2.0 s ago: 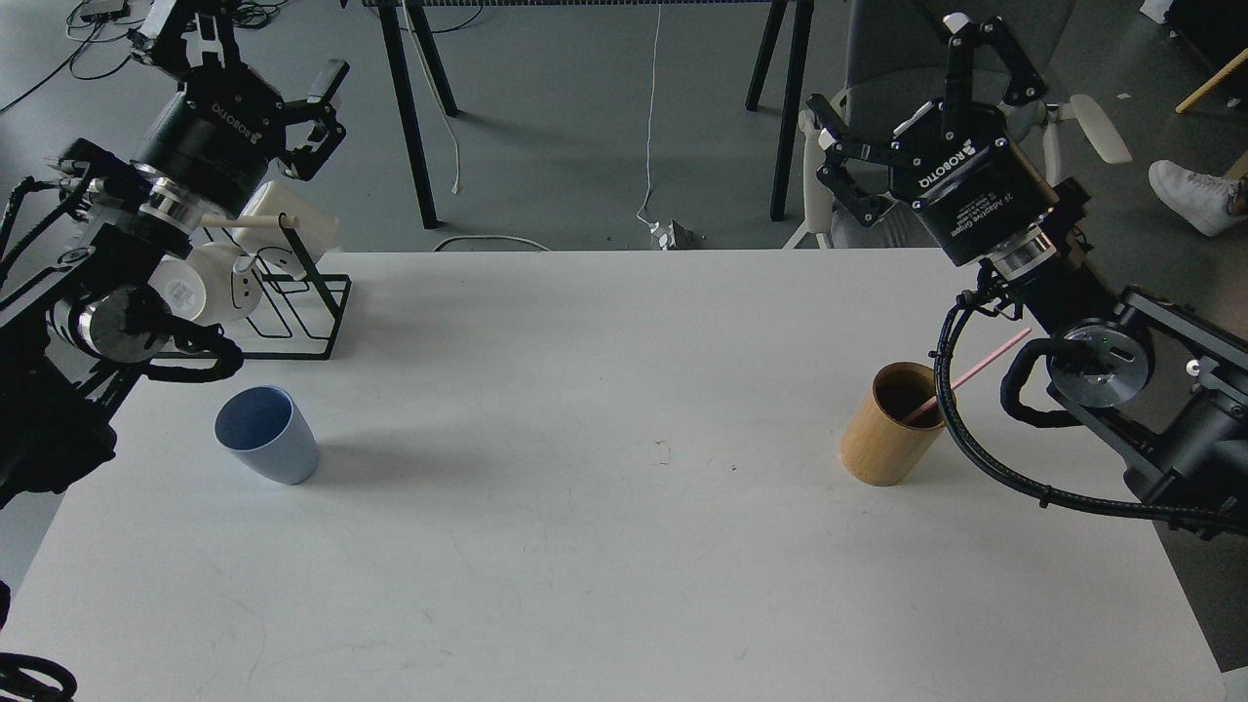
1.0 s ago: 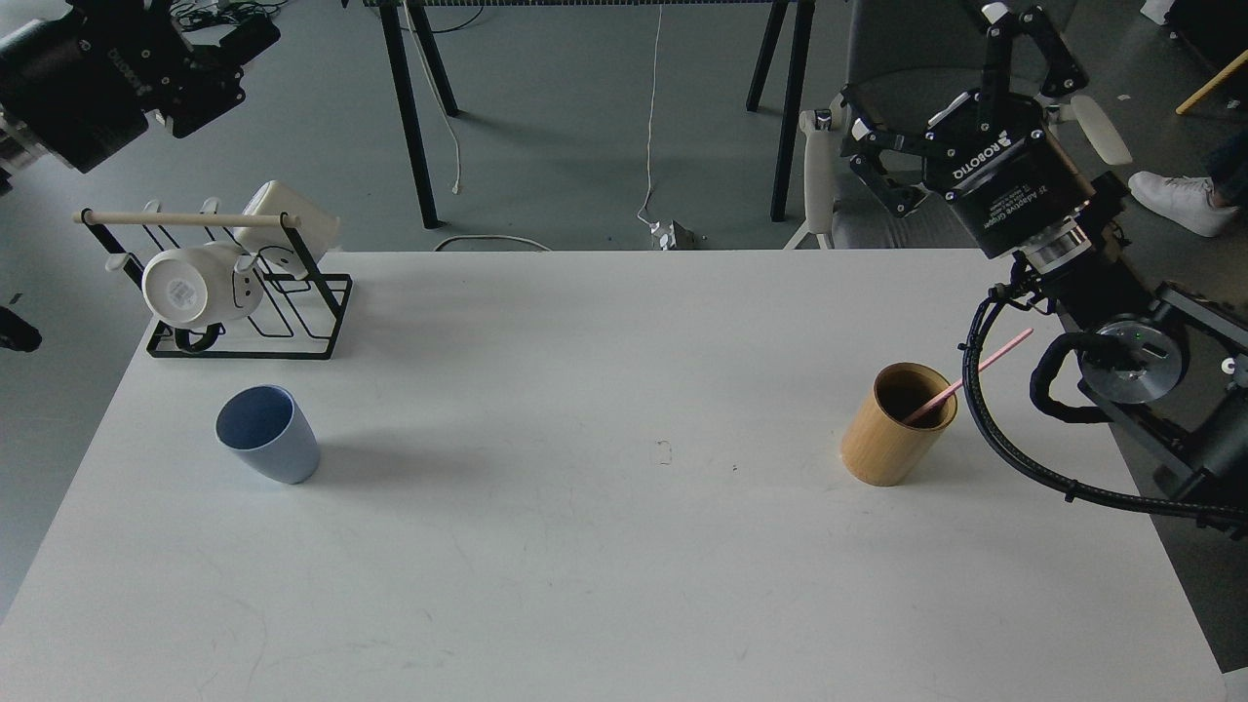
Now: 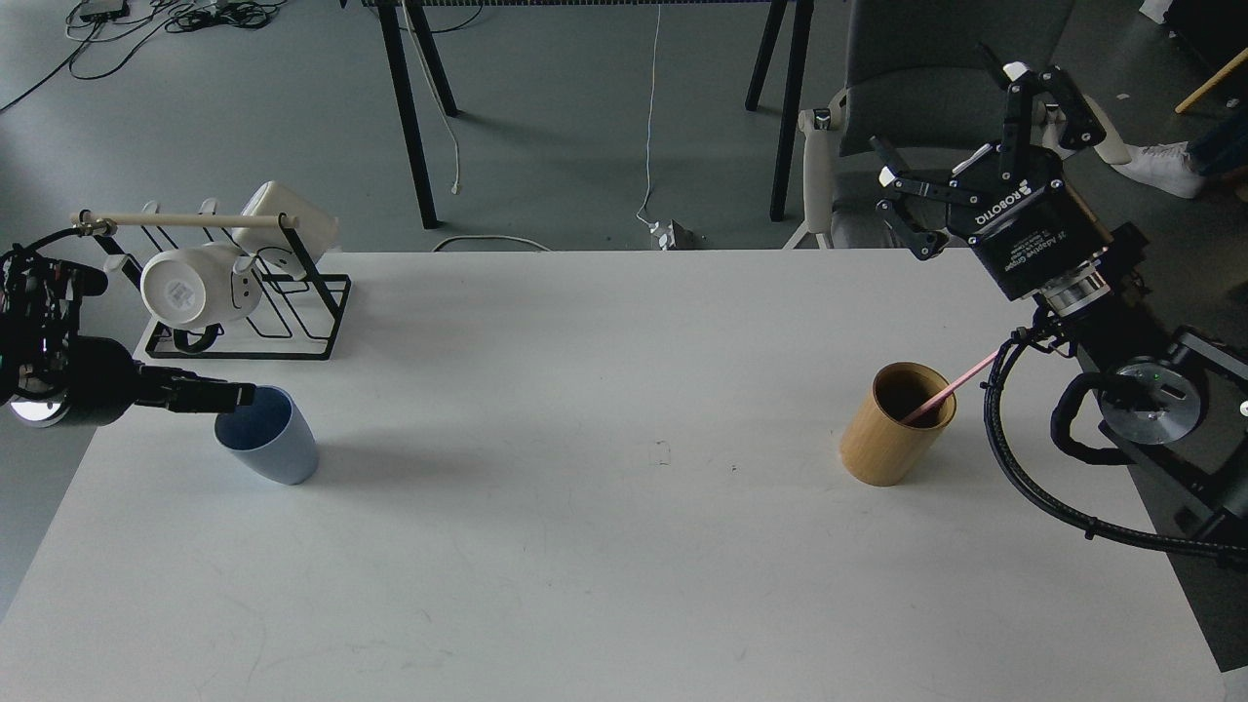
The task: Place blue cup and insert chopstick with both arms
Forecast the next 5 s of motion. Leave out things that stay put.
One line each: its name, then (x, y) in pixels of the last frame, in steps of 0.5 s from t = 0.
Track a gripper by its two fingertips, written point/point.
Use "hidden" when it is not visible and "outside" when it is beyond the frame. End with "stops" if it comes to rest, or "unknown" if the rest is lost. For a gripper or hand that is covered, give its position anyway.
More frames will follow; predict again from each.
blue cup: (267, 435) (267, 435) (265, 427) (315, 395) (463, 367) (617, 402) (655, 416) (653, 423) stops
robot's left gripper: (244, 395)/(175, 382) (245, 410)/(204, 403) (234, 396)/(234, 396) (265, 375)/(265, 375) (490, 285)/(490, 285) (628, 358)/(628, 358) (637, 377)/(637, 377) (634, 384)/(634, 384) (622, 388)/(620, 386) (628, 390)/(620, 383) (628, 390)/(607, 372)
robot's right gripper: (975, 47)/(880, 130) (984, 53)/(889, 135) (983, 63)/(889, 144) (999, 56)/(902, 137) outside/(996, 74) outside/(1004, 72) stops

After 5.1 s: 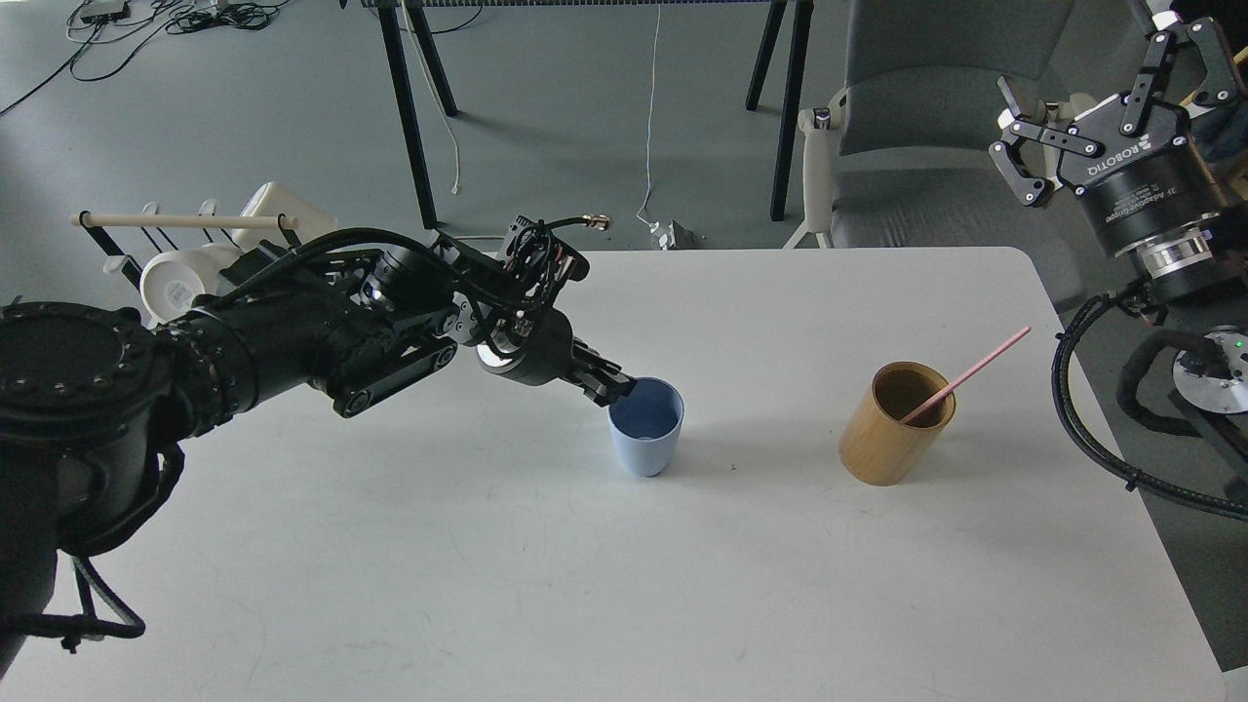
pink chopstick: (952, 388) (952, 388) (952, 388) (952, 388) (952, 388) (952, 388) (952, 388) (952, 388) (995, 280) (1043, 161) (815, 174)
robot's left gripper: (630, 389)/(607, 370) (634, 353)/(597, 338) (524, 119)/(504, 165) outside/(328, 40) outside/(332, 72) (264, 20)/(342, 98) (266, 33)/(342, 110) (265, 50)/(340, 125) (265, 52)/(340, 127) (263, 81)/(335, 152) (268, 139)/(332, 204)
robot's right gripper: outside/(1007, 70) outside/(1014, 51) outside/(1063, 35) outside/(1190, 55) (1132, 201)/(1154, 241) (995, 325)/(1019, 352) (958, 338)/(976, 351) (953, 342)/(959, 345) (994, 319)/(994, 319) (1100, 104)/(1100, 104) (753, 129)/(753, 129)

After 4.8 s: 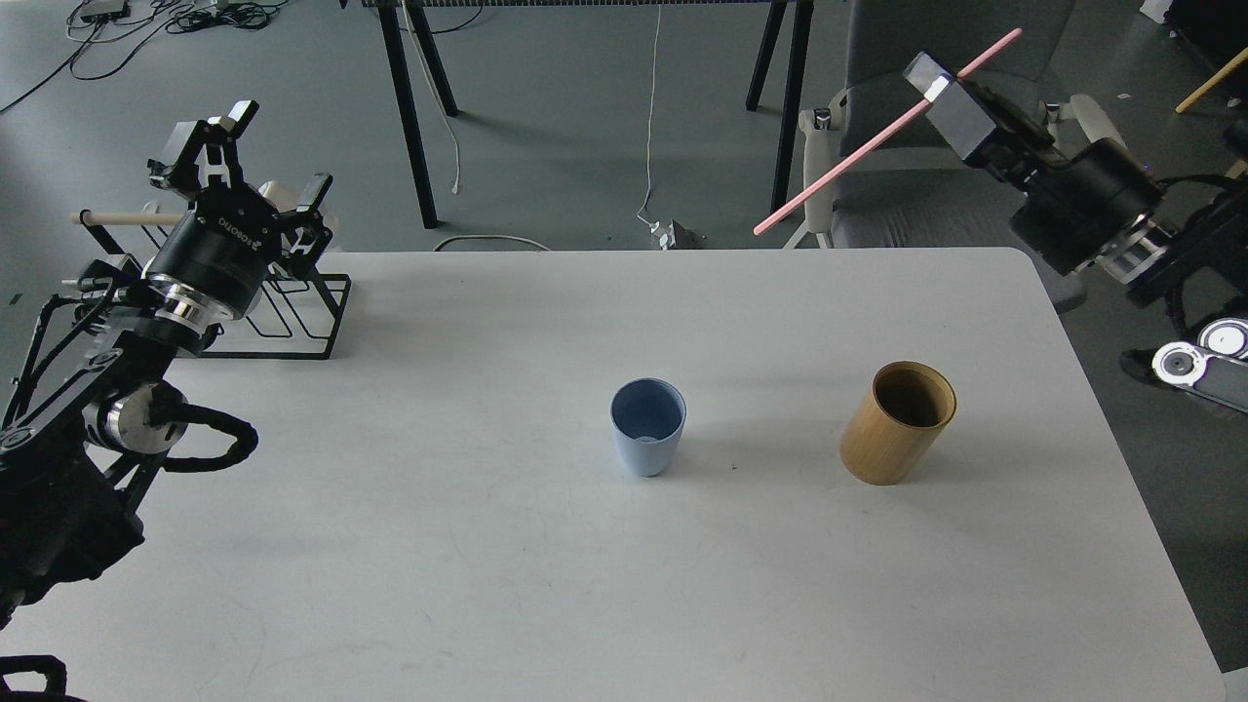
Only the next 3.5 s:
pink chopstick: (887, 131) (683, 251) (677, 300) (664, 335) (661, 362) (663, 374) stops
robot's left gripper: (262, 119)/(328, 186) (269, 143)/(333, 207) (268, 144)/(332, 208) (265, 144)/(329, 209) (264, 146)/(328, 211) (263, 98)/(331, 166) (251, 7)/(328, 84) (255, 38)/(329, 112)
robot's right gripper: (876, 76)/(876, 76) (667, 199)/(667, 199) (663, 255)/(663, 255) (643, 292)/(649, 287) (620, 295)/(668, 266) (698, 93)/(736, 129) outside/(846, 79) (945, 10)/(841, 98)

